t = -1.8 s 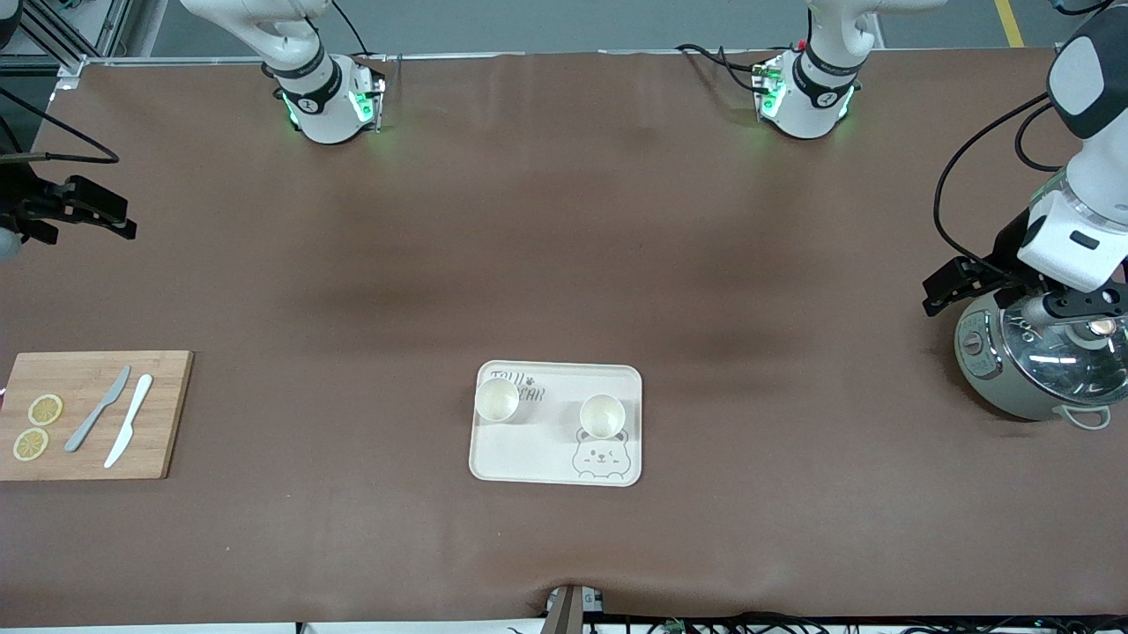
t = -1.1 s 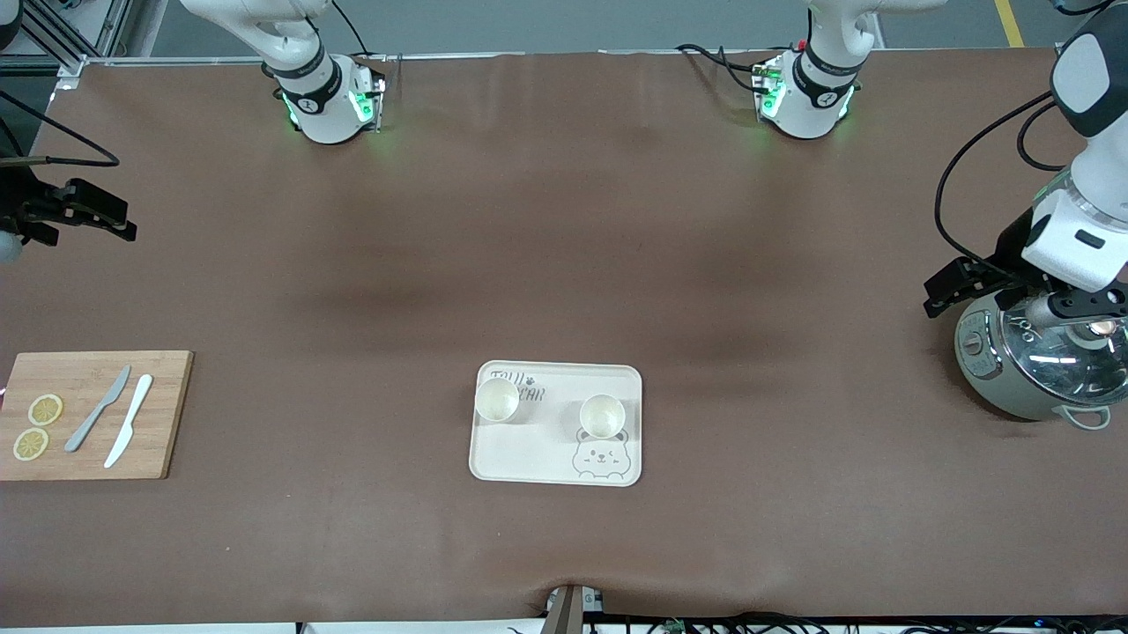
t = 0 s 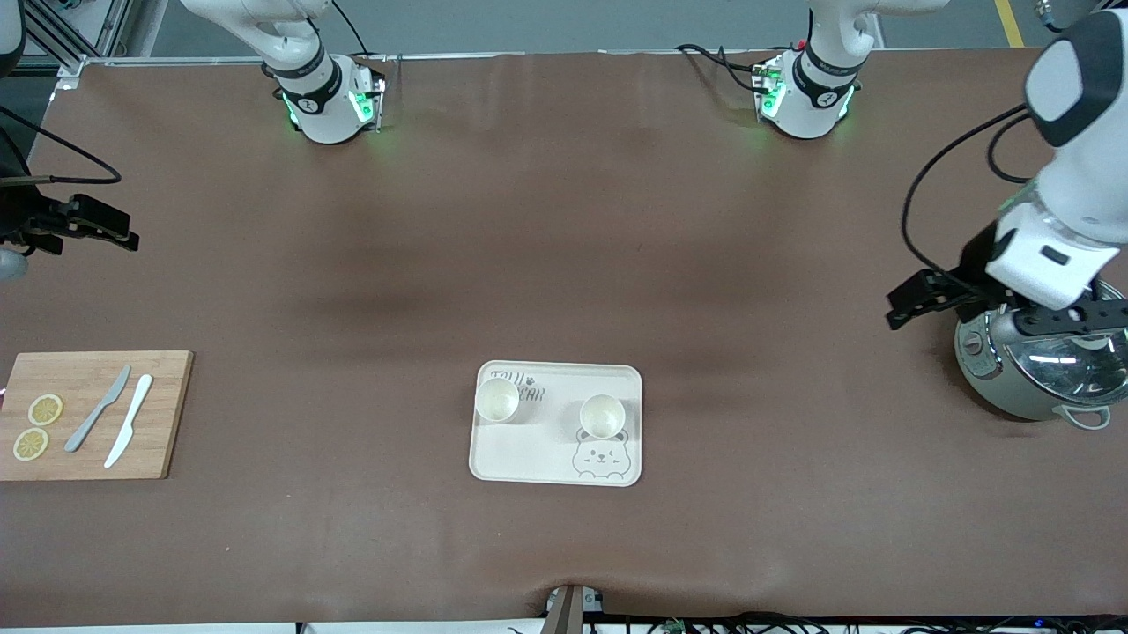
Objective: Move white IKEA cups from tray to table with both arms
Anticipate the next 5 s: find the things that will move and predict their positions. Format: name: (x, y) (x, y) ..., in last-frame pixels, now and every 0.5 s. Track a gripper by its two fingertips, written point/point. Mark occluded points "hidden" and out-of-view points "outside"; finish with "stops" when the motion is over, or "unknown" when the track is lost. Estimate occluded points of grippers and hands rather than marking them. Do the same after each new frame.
robot's left gripper: (892, 324)/(956, 317) (760, 332)/(824, 318) (661, 360)/(721, 342) (624, 382)/(680, 363) (614, 400)/(668, 382) (610, 409)/(661, 393) (604, 421)/(653, 406) (601, 424)/(649, 410) stops
robot's right gripper: (65, 248)/(135, 244) (68, 251)/(137, 247) (73, 257)/(140, 253) (83, 264)/(148, 261) (102, 277)/(165, 274) (92, 279)/(153, 280) (113, 289)/(170, 290) (157, 293)/(210, 303) (202, 302)/(248, 321) (230, 306)/(274, 329) (268, 319)/(310, 344)

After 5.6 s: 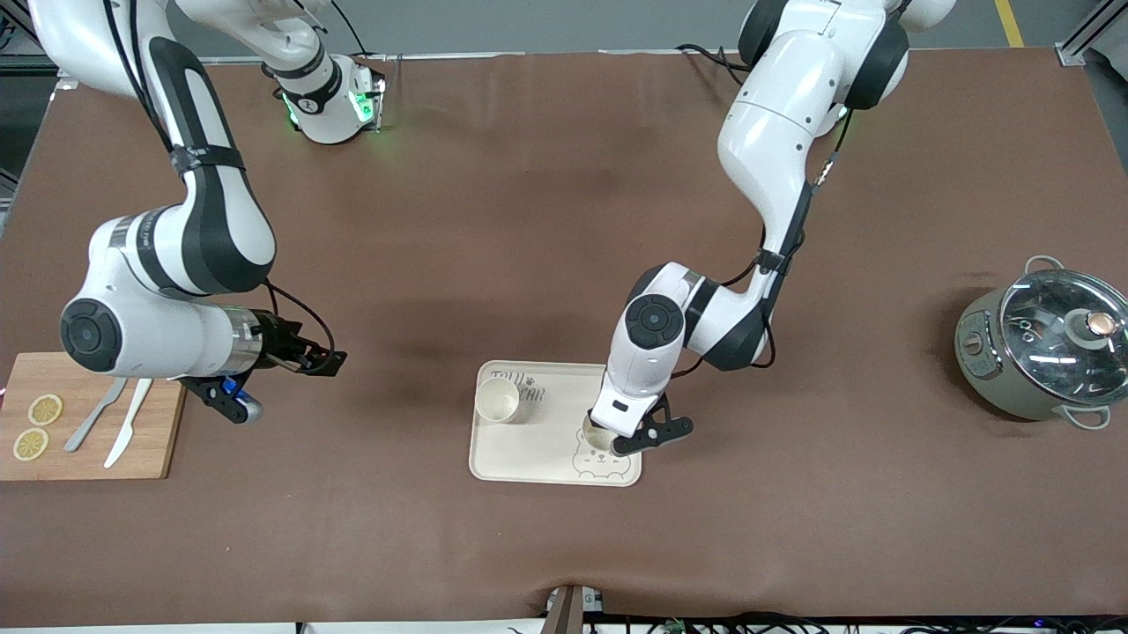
white cup: (499, 400) (499, 400) (499, 400) (499, 400) (499, 400) (499, 400) (499, 400) (497, 398) (497, 402) (460, 395) (415, 384)
white cup: (603, 430) (599, 427) (604, 410) (667, 384) (749, 356) (831, 328) (848, 346) (836, 370) (822, 378) (812, 384) (803, 390)
robot's left gripper: (619, 426)/(622, 425) (614, 423)/(616, 423) (622, 406)/(624, 406) (658, 351)/(660, 350) (767, 323)/(769, 323) (863, 321)/(865, 321) (871, 352)/(873, 352) (858, 376)/(861, 376) (841, 383)/(843, 383) (822, 395)/(824, 395) (815, 397)/(817, 397)
robot's right gripper: (301, 329)/(342, 357) (332, 338)/(371, 368) (354, 342)/(391, 373) (400, 350)/(434, 385) (434, 359)/(465, 396) (454, 359)/(484, 395) (470, 363)/(494, 390) (481, 376)/(493, 392) (489, 389)/(489, 390) (485, 390)/(486, 391) (425, 373)/(426, 374)

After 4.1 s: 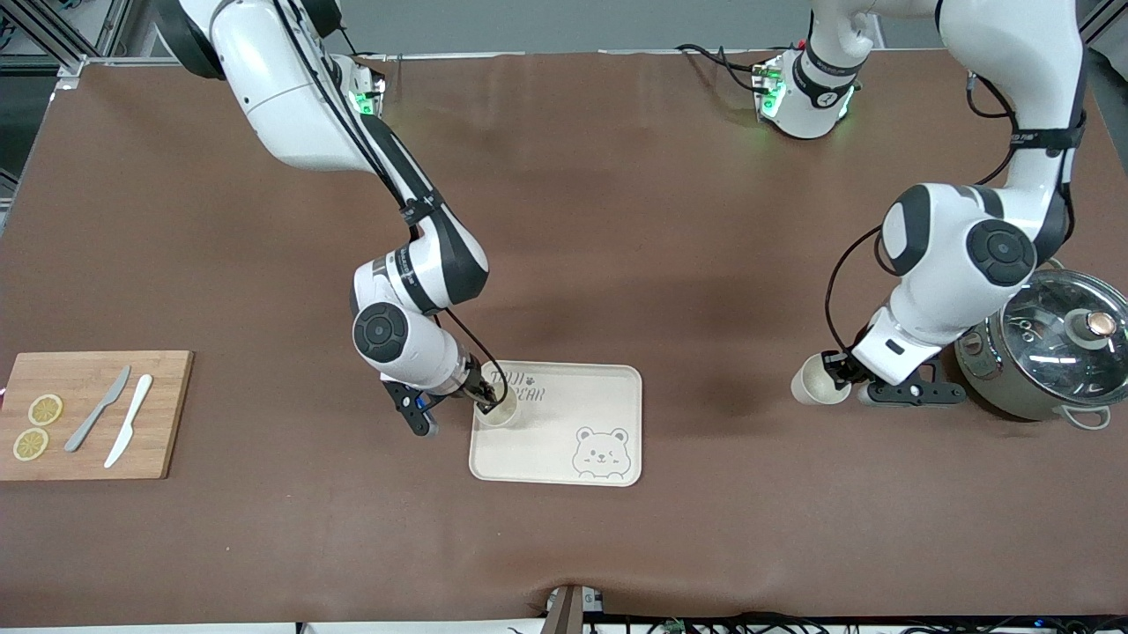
white cup: (497, 403) (452, 393) (408, 382) (362, 369) (317, 355) (283, 352) (263, 350) (248, 349) stops
white cup: (820, 379) (811, 385) (802, 391) stops
robot's left gripper: (838, 385)/(840, 385) (821, 397)/(823, 397) (814, 397)/(816, 397) (811, 399)/(813, 399) (810, 400)/(811, 400) (805, 399)/(813, 400) (796, 401)/(825, 402) (805, 383)/(857, 383) (878, 322)/(941, 322) (952, 322)/(1016, 321) (976, 318)/(1042, 316)
robot's right gripper: (488, 390)/(489, 391) (482, 387)/(483, 388) (410, 373)/(411, 374) (343, 358)/(344, 358) (291, 348)/(292, 348) (262, 347)/(263, 348) (238, 349)/(240, 349) (225, 348)/(225, 348) (217, 347)/(226, 347) (203, 333)/(243, 334) (163, 324)/(210, 326)

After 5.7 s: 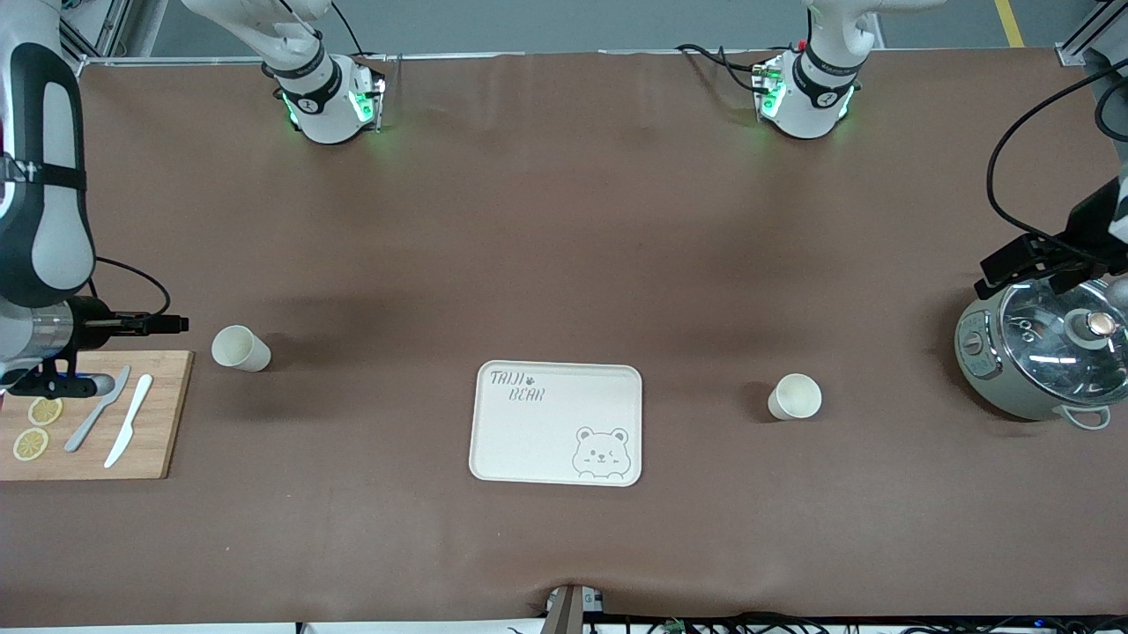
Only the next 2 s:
robot's left gripper: (981, 294)/(1050, 289) (989, 285)/(1070, 289) (1001, 273)/(1080, 276) (1003, 265)/(1082, 267) (1004, 265)/(1083, 267)
robot's right gripper: (134, 323)/(185, 324) (92, 312)/(146, 313) (58, 302)/(122, 299) (36, 263)/(109, 255) (30, 223)/(104, 219)

